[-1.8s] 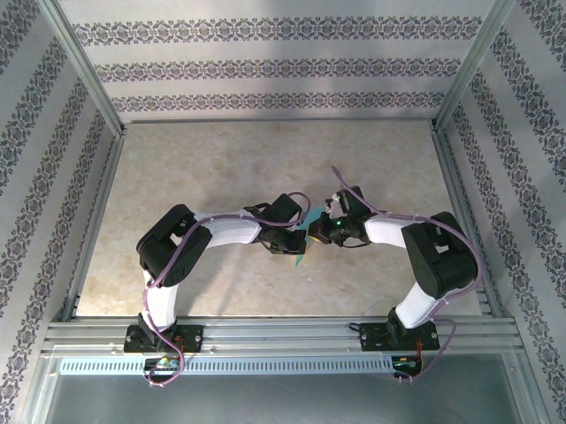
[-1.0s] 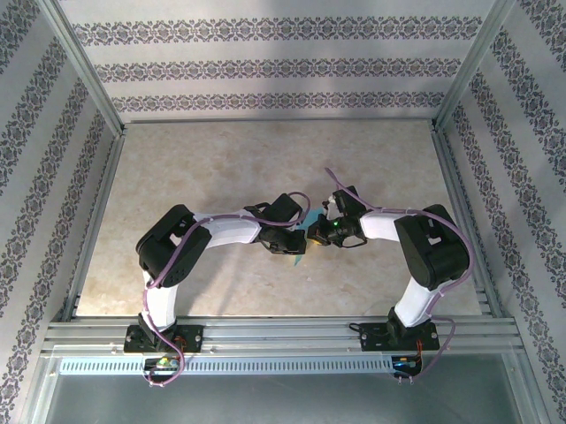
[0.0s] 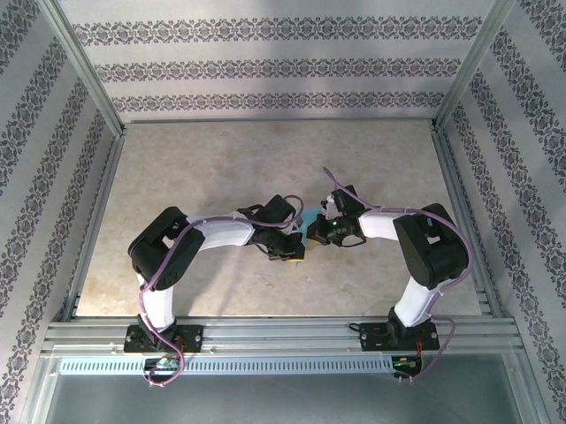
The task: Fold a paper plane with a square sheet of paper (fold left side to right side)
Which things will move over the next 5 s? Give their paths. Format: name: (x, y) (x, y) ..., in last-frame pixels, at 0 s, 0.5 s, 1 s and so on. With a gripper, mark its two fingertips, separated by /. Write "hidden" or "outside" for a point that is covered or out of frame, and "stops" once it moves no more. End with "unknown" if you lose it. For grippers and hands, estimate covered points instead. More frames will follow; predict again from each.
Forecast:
robot's left gripper: (302, 259)/(303, 259) (302, 261)/(302, 261) (302, 262)/(303, 262) (302, 263)/(303, 263) (297, 269)/(297, 269) (293, 264)/(293, 264) (304, 251)/(304, 251) (304, 250)/(305, 250) (300, 258)/(300, 259) (293, 271)/(293, 271) (288, 249)/(289, 249)

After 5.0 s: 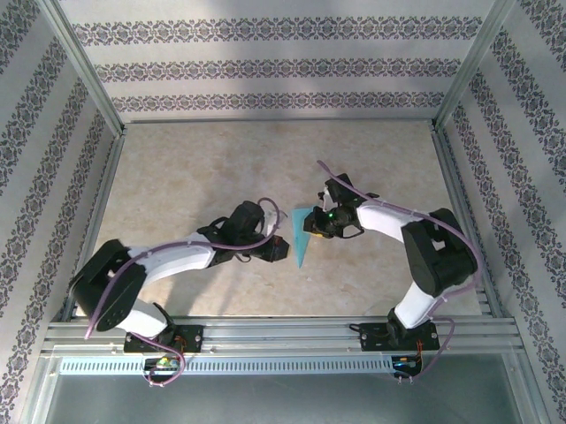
blue paper plane: (302, 230) (302, 230) (302, 230) (302, 226) (303, 218) (298, 213) (284, 215) (281, 221) (287, 223) (291, 223) (293, 223)
robot's left gripper: (289, 251)/(290, 251) (246, 216)/(260, 220) (229, 209)/(246, 212) (226, 212)/(243, 215) (223, 212)/(241, 216) (218, 211)/(240, 213) (218, 212)/(239, 211) (219, 213)/(240, 212) (222, 214)/(243, 213) (222, 215)/(244, 213) (215, 210)/(238, 207)
robot's right gripper: (305, 230)/(311, 232) (301, 225)/(322, 226) (291, 227)/(310, 226) (300, 228)/(308, 227) (308, 215)/(308, 215) (310, 208)/(310, 208) (292, 210)/(292, 210) (290, 217)/(290, 217) (295, 219)/(297, 220) (295, 216)/(302, 220) (305, 218)/(315, 222)

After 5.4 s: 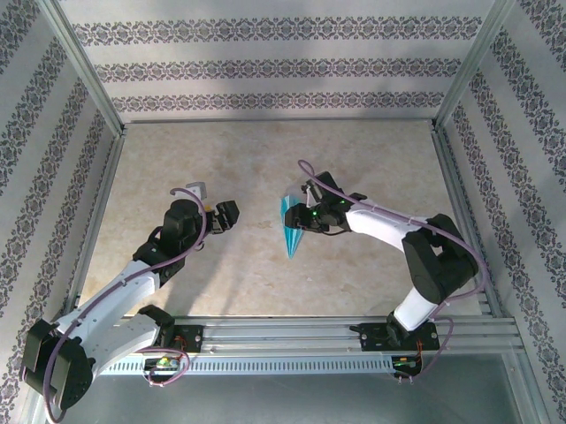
blue paper plane: (293, 223) (293, 223) (293, 223) (292, 223) (292, 224) (294, 218) (301, 194) (306, 170) (304, 173) (302, 176) (302, 179)
robot's left gripper: (211, 208)/(234, 204) (209, 209)/(232, 205) (208, 209)/(231, 204) (208, 209)/(231, 204) (208, 211)/(231, 207) (207, 213)/(229, 208) (200, 209)/(226, 205) stops
robot's right gripper: (288, 222)/(301, 224) (288, 226)/(299, 228) (287, 229)/(295, 230) (288, 232)/(294, 232) (288, 232)/(293, 232) (296, 233)/(296, 233) (306, 203)/(306, 203) (308, 182)/(308, 182) (303, 186)/(303, 186) (303, 189)/(304, 189) (302, 192)/(305, 192)

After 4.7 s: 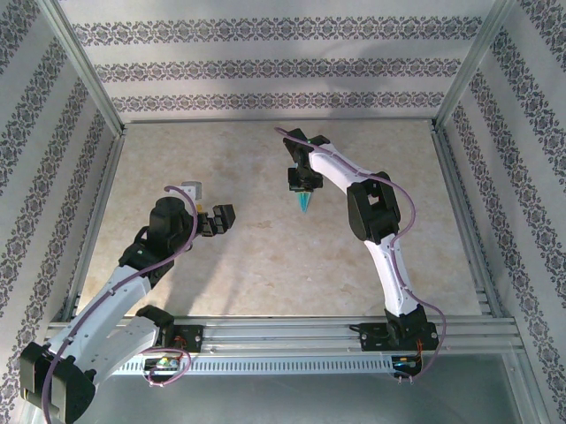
robot's left gripper: (202, 207)/(231, 207) (202, 207)/(231, 207) (202, 207)/(231, 207) (203, 207)/(232, 208) (203, 207)/(232, 208) (203, 207)/(232, 208) (203, 207)/(231, 208) (196, 206)/(225, 204) (187, 205)/(217, 201) (170, 201)/(203, 197) (155, 199)/(191, 195)
robot's right gripper: (302, 191)/(304, 191) (301, 191)/(305, 191) (297, 190)/(307, 191) (297, 191)/(308, 192) (297, 192)/(310, 192) (294, 187)/(310, 187) (294, 184)/(315, 182) (304, 181)/(336, 178) (330, 186)/(364, 185) (364, 192)/(398, 197) (382, 209)/(415, 215)

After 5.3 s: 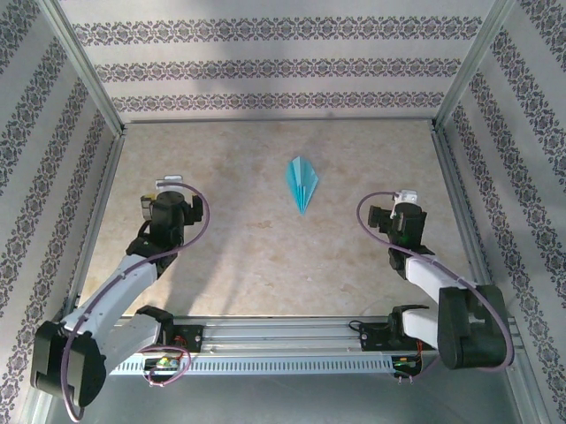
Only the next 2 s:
robot's left gripper: (156, 196)/(191, 195) (158, 201)/(191, 201) (168, 201)/(199, 203) (168, 197)/(198, 198) (168, 196)/(198, 197)
robot's right gripper: (379, 207)/(410, 212) (369, 197)/(398, 199) (368, 193)/(398, 194) stops

